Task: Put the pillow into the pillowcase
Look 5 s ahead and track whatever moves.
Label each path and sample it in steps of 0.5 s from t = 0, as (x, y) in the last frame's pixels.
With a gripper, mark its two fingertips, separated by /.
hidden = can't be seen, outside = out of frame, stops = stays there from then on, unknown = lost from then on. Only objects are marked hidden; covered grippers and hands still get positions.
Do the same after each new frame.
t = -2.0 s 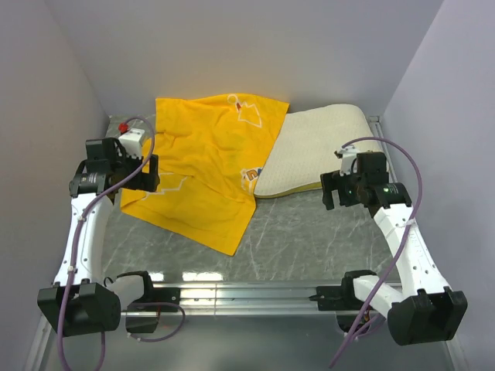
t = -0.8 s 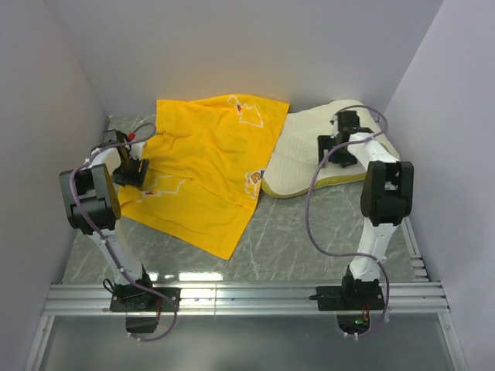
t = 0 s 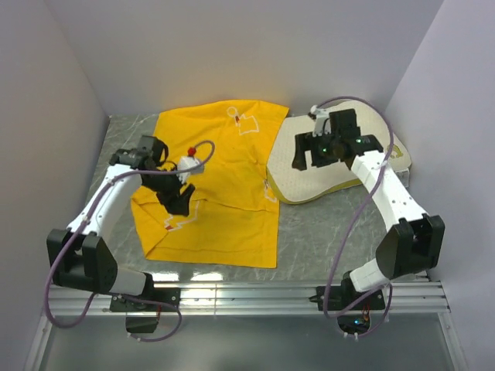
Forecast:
yellow pillowcase: (211, 186) (210, 186) (208, 187) (191, 202) (189, 206) (186, 207) (172, 213) (165, 216) (163, 215) (162, 211) (169, 203)
robot's left gripper: (181, 202)/(189, 215) (151, 145)/(170, 150) (152, 157)/(156, 158) (125, 217)/(126, 217) (116, 162)/(140, 170) (137, 170)/(155, 175) (104, 201)/(104, 201) (90, 199)/(113, 205) (131, 200)/(140, 202) (116, 186)/(116, 186) (108, 184)/(123, 183)
robot's right gripper: (293, 165)/(314, 161) (269, 212)/(284, 202) (260, 227)/(273, 215) (261, 226)/(273, 215) (256, 231)/(269, 219) (256, 232)/(265, 223) (267, 200)/(276, 193) (251, 206)/(263, 195) (241, 243)/(247, 233) (251, 188)/(259, 182) (248, 175)/(263, 165)

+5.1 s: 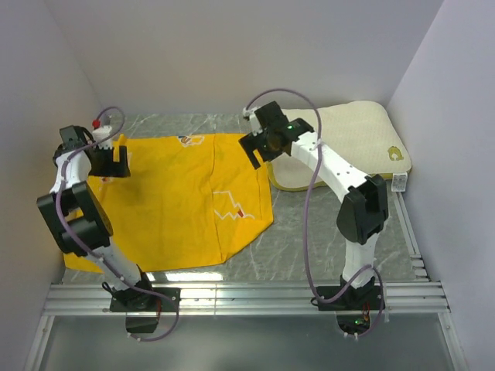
cream pillow: (331, 145) (331, 145) (331, 145) (329, 170) (327, 189) (328, 197) (329, 197) (330, 196) (327, 198) (319, 197) (314, 194)
robot's left gripper: (107, 173)/(130, 174) (148, 168)/(169, 173) (162, 172)/(181, 180) (163, 173)/(182, 180) (164, 173)/(182, 180) (167, 174)/(184, 181) (166, 177)/(185, 183) (189, 188)/(201, 191) (197, 190)/(212, 196) (192, 189)/(202, 194) (190, 189)/(190, 189)
robot's right gripper: (254, 165)/(274, 153) (271, 157)/(292, 151) (296, 146)/(314, 130) (333, 164)/(347, 153) (323, 206)/(341, 200) (302, 198)/(307, 176) (294, 197)/(294, 196) (302, 191)/(302, 191) (299, 193)/(299, 193) (286, 202)/(286, 202) (286, 201)/(286, 201)

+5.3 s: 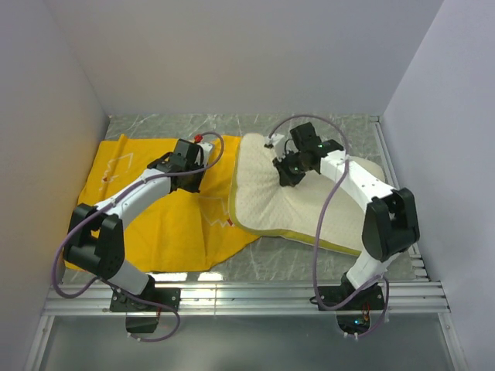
yellow pillowcase: (169, 202) (169, 202) (168, 203) (165, 204) (162, 205) (161, 207) (161, 208) (162, 207) (162, 205) (161, 204) (159, 202)
cream pillow: (311, 192) (282, 188) (282, 197) (279, 200) (277, 203) (283, 209) (284, 212) (284, 195) (281, 181) (271, 179) (261, 178)
robot's left gripper: (197, 187)/(197, 187) (199, 184)/(199, 184) (197, 180)/(197, 180) (199, 180)/(199, 180) (199, 194)/(199, 194) (199, 195)/(199, 195) (204, 191)/(204, 191) (202, 192)/(202, 192) (207, 206)/(207, 206) (213, 208)/(213, 208) (219, 197)/(219, 197)
robot's right gripper: (281, 184)/(281, 184) (261, 171)/(261, 171) (252, 194)/(252, 194) (256, 223)/(256, 223) (248, 199)/(248, 199) (251, 203)/(251, 203) (254, 213)/(254, 213) (243, 195)/(243, 195) (245, 182)/(245, 182) (235, 180)/(235, 180) (225, 178)/(225, 178)

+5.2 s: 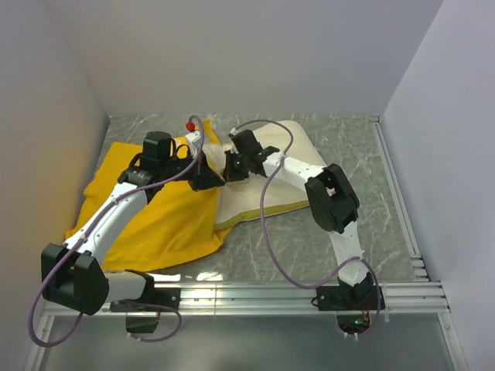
yellow pillowcase: (158, 202) (153, 211) (148, 223) (144, 227) (144, 226) (146, 221) (148, 213) (147, 213) (161, 200) (200, 164) (200, 162)
cream pillow: (257, 177) (251, 195) (245, 216) (244, 220) (244, 219) (242, 216) (236, 212) (235, 212) (246, 205) (276, 184) (278, 183)
robot's left gripper: (225, 183)/(225, 183) (207, 187)/(211, 190) (168, 151)/(185, 157) (182, 161)/(197, 165) (192, 164)/(195, 164) (241, 165)/(241, 165) (256, 145)/(266, 147) (155, 148)/(172, 150) (194, 194)/(200, 195) (201, 150)/(215, 150) (175, 181)/(189, 192)
robot's right gripper: (223, 181)/(223, 181) (220, 192)/(220, 192) (216, 217)/(216, 217) (227, 182)/(239, 173) (263, 177)/(281, 172) (261, 184)/(261, 184) (272, 176)/(285, 174) (231, 215)/(243, 196) (252, 234)/(264, 216) (266, 196)/(283, 185) (249, 211)/(262, 191)

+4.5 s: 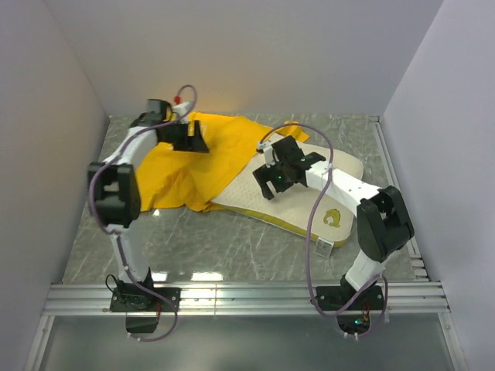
yellow pillowcase: (203, 162) (200, 162) (195, 162) (190, 163) (190, 164) (189, 164) (188, 165) (179, 172) (170, 179) stops
cream pillow: (278, 183) (278, 183) (278, 184) (275, 186) (274, 187) (273, 187) (272, 188) (263, 191) (254, 195) stops
robot's left gripper: (196, 150)/(210, 151) (175, 185)/(188, 197) (192, 216)/(194, 233) (205, 206)/(202, 221) (207, 213)/(200, 227) (209, 215)/(202, 229) (221, 216)/(221, 216) (243, 252)/(243, 252) (236, 231)/(235, 255) (196, 194)/(211, 208) (189, 207)/(194, 211)
robot's right gripper: (264, 196)/(281, 184) (250, 212)/(262, 192) (254, 198)/(254, 198) (249, 199)/(249, 199) (249, 199)/(249, 199) (248, 199)/(248, 199) (246, 203)/(246, 202) (233, 209)/(234, 209) (223, 213)/(233, 207) (254, 195)/(270, 188) (260, 211)/(272, 207)

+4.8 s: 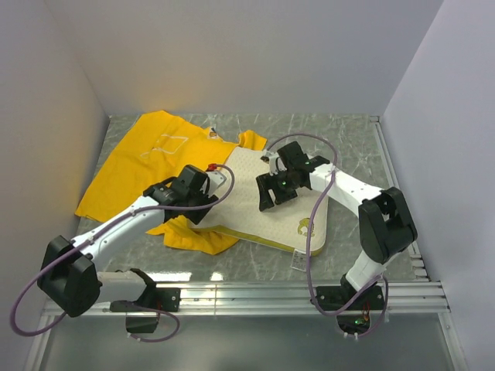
yellow pillowcase: (171, 182) (172, 183) (179, 198) (185, 206) (185, 206) (183, 206) (180, 203) (180, 188) (184, 180) stops
cream pillow: (253, 194) (253, 195) (264, 200) (271, 203) (270, 203) (267, 204) (259, 204) (243, 199) (245, 195) stops
robot's left gripper: (187, 203)/(200, 214) (210, 207)/(210, 207) (255, 225)/(255, 225) (224, 167)/(238, 178) (231, 159)/(246, 163) (239, 156)/(242, 157) (249, 159)/(249, 159) (283, 164)/(283, 164) (223, 140)/(241, 146) (121, 163)/(141, 163) (126, 200)/(146, 212)
robot's right gripper: (260, 209)/(275, 204) (262, 214)/(262, 214) (261, 212)/(261, 212) (294, 160)/(312, 158) (312, 174)/(330, 176) (311, 180)/(317, 181) (306, 186)/(306, 186) (289, 189)/(289, 189) (292, 185)/(309, 186) (236, 226)/(248, 203) (236, 227)/(236, 227)

